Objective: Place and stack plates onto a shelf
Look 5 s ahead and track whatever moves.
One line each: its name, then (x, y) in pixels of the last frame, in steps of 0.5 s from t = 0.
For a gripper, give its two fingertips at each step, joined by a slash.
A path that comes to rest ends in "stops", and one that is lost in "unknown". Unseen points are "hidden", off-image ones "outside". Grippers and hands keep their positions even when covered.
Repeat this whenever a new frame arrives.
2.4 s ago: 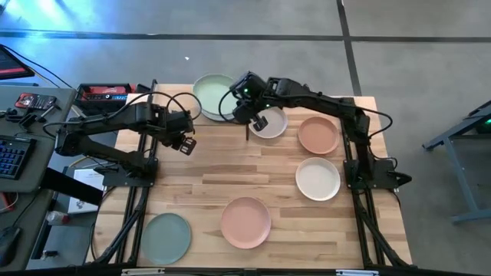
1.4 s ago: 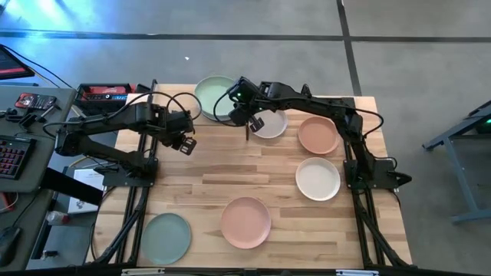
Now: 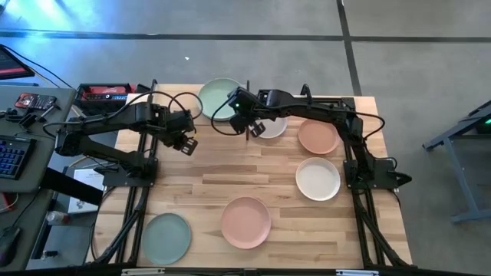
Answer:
robot's left gripper: (181, 143)/(183, 144) (182, 143)/(184, 144) (190, 143)/(192, 144) (200, 155)/(202, 157) (207, 177)/(208, 179) (222, 192)/(223, 194) (226, 194)/(227, 196) (230, 199)/(231, 201) stops
robot's right gripper: (238, 116)/(237, 113) (242, 117)/(241, 113) (253, 132)/(253, 128) (260, 162)/(262, 159) (263, 182)/(265, 179) (267, 195)/(270, 192) (268, 199)/(271, 196) stops

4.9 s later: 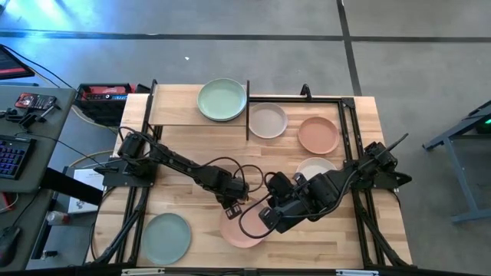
large pink plate: (244, 222) (239, 228) (234, 223) (232, 190) (231, 138) (226, 100) (223, 91) (223, 93) (223, 95) (222, 97) (222, 99)
robot's left gripper: (230, 202)/(231, 204) (230, 205)/(230, 205) (227, 198)/(227, 198) (223, 172)/(223, 172) (214, 123)/(214, 123) (200, 85)/(200, 85) (200, 83)/(200, 83) (201, 87)/(201, 87) (199, 88)/(201, 88) (199, 89)/(202, 89) (196, 89)/(199, 90)
robot's right gripper: (268, 200)/(271, 197) (267, 197)/(270, 194) (265, 185)/(268, 182) (267, 159)/(270, 157) (268, 136)/(272, 133) (270, 124)/(273, 121) (272, 118)/(275, 115) stops

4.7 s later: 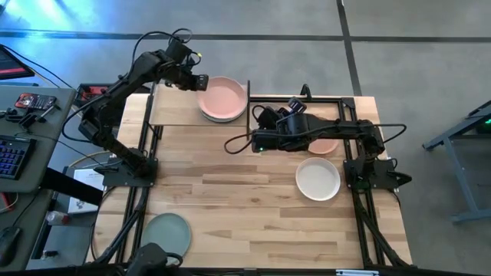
robot's left gripper: (198, 88)/(201, 88) (199, 91)/(202, 91) (199, 97)/(202, 98) (192, 116)/(194, 117) (186, 146)/(188, 148) (181, 165)/(182, 168) (185, 180)/(186, 183) (190, 191)/(191, 194) (192, 194)/(193, 198) stops
robot's right gripper: (273, 115)/(276, 112) (273, 115)/(275, 112) (272, 119)/(274, 116) (266, 132)/(268, 129) (259, 150)/(262, 147) (256, 168)/(259, 166) (255, 191)/(261, 186) (270, 200)/(276, 195) (291, 204)/(297, 200) (301, 201)/(306, 197) (303, 197)/(307, 193)

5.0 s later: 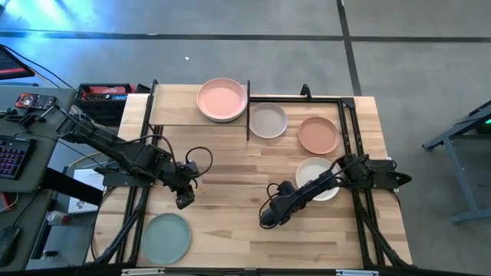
white plate: (318, 179) (318, 179) (320, 187) (286, 184) (253, 182) (242, 191) (237, 196) (234, 194) (232, 186) stops
robot's left gripper: (193, 193)/(194, 196) (193, 193)/(194, 196) (194, 190)/(196, 194) (194, 190)/(196, 193) (194, 191)/(196, 194) (197, 193)/(199, 194) (203, 189)/(206, 189) (204, 187)/(207, 187) (206, 183)/(209, 183) stops
robot's right gripper: (303, 196)/(308, 193) (304, 197)/(307, 194) (305, 199)/(305, 199) (278, 204)/(278, 204) (255, 206)/(255, 206) (259, 211)/(259, 211) (259, 210)/(259, 210) (257, 205)/(257, 205) (253, 199)/(253, 199) (251, 197)/(251, 197) (248, 196)/(248, 196)

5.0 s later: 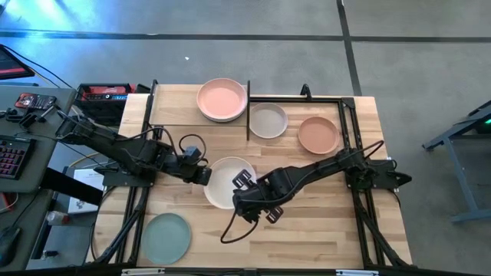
white plate: (229, 183) (222, 189) (216, 185) (208, 165) (198, 127) (178, 100) (166, 94) (170, 103) (175, 102) stops
robot's left gripper: (208, 180)/(208, 180) (203, 179)/(203, 179) (200, 171)/(200, 171) (191, 150)/(191, 150) (176, 119)/(176, 119) (153, 101)/(153, 101) (141, 97)/(141, 97) (146, 105)/(146, 104) (152, 104)/(152, 104) (152, 103)/(153, 103) (157, 107)/(159, 107)
robot's right gripper: (248, 196)/(248, 196) (249, 199)/(246, 193) (252, 194)/(252, 187) (251, 188)/(253, 181) (252, 162)/(252, 155) (256, 141)/(256, 135) (258, 133)/(258, 127) (259, 129)/(259, 123) stops

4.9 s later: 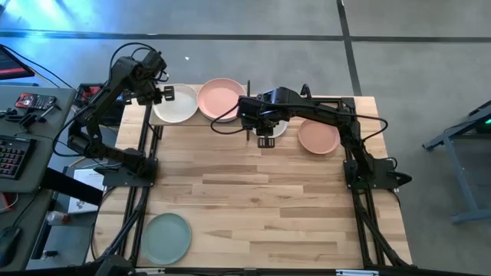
small salmon plate: (318, 135) (318, 135) (318, 135) (318, 135) (318, 136) (318, 140) (317, 143) (301, 154) (272, 168) (242, 184) (227, 182)
robot's left gripper: (152, 104)/(155, 104) (167, 115)/(169, 116) (180, 129)/(182, 130) (185, 133)/(187, 135) (190, 134)/(192, 135) (192, 135)/(194, 136) (192, 135)/(193, 136) (192, 137)/(194, 138) (193, 148)/(195, 149) (193, 155)/(195, 156) (192, 163)/(194, 163)
robot's right gripper: (261, 129)/(261, 123) (259, 136)/(260, 131) (276, 155)/(277, 150) (298, 157)/(300, 152) (309, 152)/(312, 148) (311, 152)/(312, 151) (310, 155)/(310, 155) (293, 169)/(293, 169) (274, 185)/(274, 185) (254, 206)/(254, 206) (239, 201)/(239, 201)

